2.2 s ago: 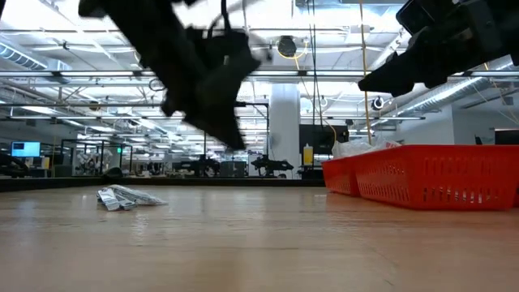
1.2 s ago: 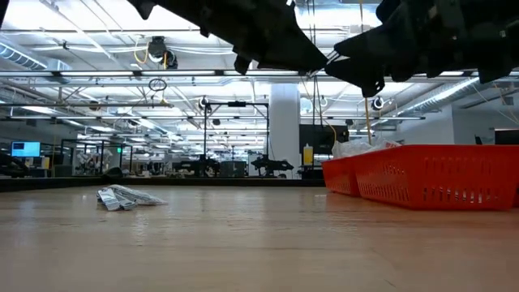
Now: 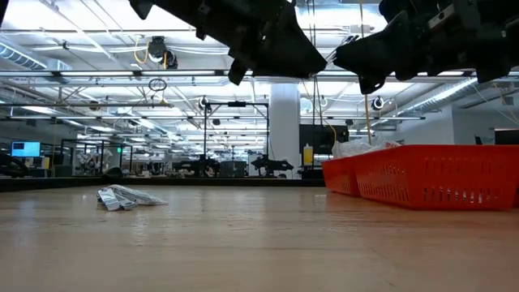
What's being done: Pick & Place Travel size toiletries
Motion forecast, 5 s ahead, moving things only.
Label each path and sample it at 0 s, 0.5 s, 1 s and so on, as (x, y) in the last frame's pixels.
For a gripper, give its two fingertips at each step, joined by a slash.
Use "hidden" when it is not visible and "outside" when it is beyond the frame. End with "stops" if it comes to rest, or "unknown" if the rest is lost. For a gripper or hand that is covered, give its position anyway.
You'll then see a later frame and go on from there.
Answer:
small clear toiletry packet: (337, 53) (412, 109) (432, 138) hidden hidden hidden hidden hidden hidden hidden hidden
silver-white toiletry packet: (136, 195) (136, 195) (136, 195) (136, 195) (136, 195) (136, 195) (135, 196) (154, 196) (202, 193) (267, 137) (332, 30)
flat silver toiletry packet: (115, 200) (115, 200) (115, 200) (115, 200) (106, 199) (92, 199) stops
robot's left gripper: (318, 70)/(324, 64) (267, 126)/(290, 119) (257, 133)/(282, 127) (243, 145)/(267, 142) (154, 182)/(170, 185) (85, 168)/(104, 185) (138, 179)/(128, 197) (129, 214)/(118, 228) (190, 208)/(191, 208) (282, 138)/(282, 138) (327, 20)/(327, 20)
robot's right gripper: (336, 55)/(333, 58) (401, 97)/(397, 101) (435, 135)/(426, 144) (412, 84)/(392, 103) (409, 79)/(388, 96) (413, 88)/(392, 103) (413, 87)/(392, 102) (412, 88)/(392, 102) (412, 88)/(392, 102) (409, 87)/(391, 101) (389, 53)/(372, 69)

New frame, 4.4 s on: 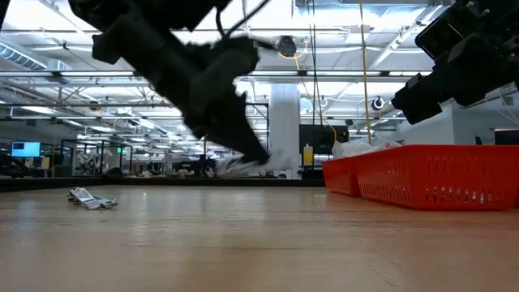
silver-white toiletry packet: (253, 163) (321, 34) (374, 15) (385, 19) (393, 26) (409, 66) (430, 114) hidden hidden hidden hidden
red plastic basket: (440, 177) (440, 177) (440, 177) (440, 177) (440, 177) (442, 175) (446, 172) (449, 175) stops
robot's left gripper: (265, 160)/(265, 160) (325, 23)/(325, 23) outside (393, 6)/(393, 6) (394, 6)/(394, 5) (344, 41)/(358, 31) (281, 112)/(296, 107) (251, 132)/(261, 131) (125, 167)/(108, 174) (50, 207)/(22, 217) (87, 172)/(67, 177)
robot's right gripper: (411, 88)/(392, 102) (392, 71)/(377, 84) (381, 35)/(359, 58) (388, 21)/(360, 45) (376, 27)/(370, 32) (382, 77)/(377, 81) (432, 132)/(415, 148) (424, 50)/(389, 85) (429, 43)/(391, 75) stops

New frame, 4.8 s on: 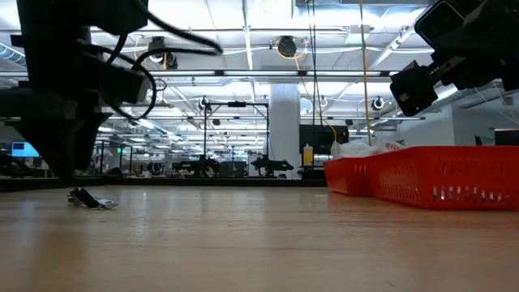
flat silver toiletry packet: (92, 199) (100, 200) (108, 200) (116, 201) (203, 142) (327, 2) (380, 15) (388, 27) (387, 29) (401, 65) (419, 110)
robot's left gripper: (78, 172)/(63, 181) (94, 181)/(73, 187) (90, 209)/(67, 214) (113, 211)/(105, 212) (196, 156)/(194, 156) outside (385, 23)/(387, 21) (382, 37)/(384, 35) (381, 39)/(384, 37) (378, 44)/(384, 38) (368, 78)/(379, 69)
robot's right gripper: (429, 46)/(392, 78) (430, 50)/(393, 81) (430, 53)/(394, 85) (430, 54)/(394, 85) (429, 52)/(392, 83) (385, 30)/(363, 53) (393, 4)/(368, 29) (397, 5)/(369, 32) (386, 13)/(372, 28) (379, 20)/(378, 21) (394, 71)/(393, 72)

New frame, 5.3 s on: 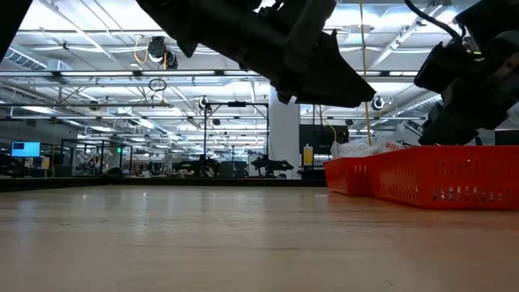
robot's left gripper: (360, 97)/(370, 91) (356, 104)/(366, 98) (345, 111)/(354, 105) (250, 2)/outside (218, 27)/(215, 15) (179, 33)/(174, 20) (155, 50)/(148, 37) (146, 66)/(140, 55) (133, 65)/(126, 54) (126, 70)/(120, 60) (128, 70)/(123, 59)
robot's right gripper: (420, 139)/(419, 140) (427, 131)/(416, 146) (433, 116)/(412, 144) outside outside outside/(423, 4) (426, 7)/(407, 31) (422, 14)/(405, 37) (421, 19)/(404, 41) (421, 19)/(404, 41) (410, 37)/(399, 56)

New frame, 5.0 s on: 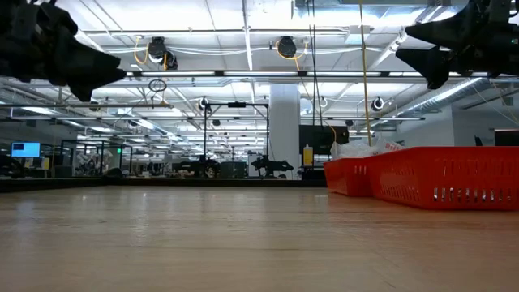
robot's left gripper: (128, 70)/(123, 59) (132, 75)/(128, 65) (131, 74)/(124, 64) (131, 74)/(124, 64) (131, 74)/(124, 64) (133, 87)/(127, 79) (133, 87)/(126, 79) (132, 83)/(125, 74) (133, 78)/(126, 69) stops
robot's right gripper: (410, 37)/(399, 56) (409, 42)/(398, 60) (409, 59)/(398, 74) (405, 77)/(397, 88) (417, 75)/(401, 88) (417, 78)/(401, 91) (418, 82)/(402, 94) (418, 83)/(401, 95) (417, 74)/(401, 86) stops

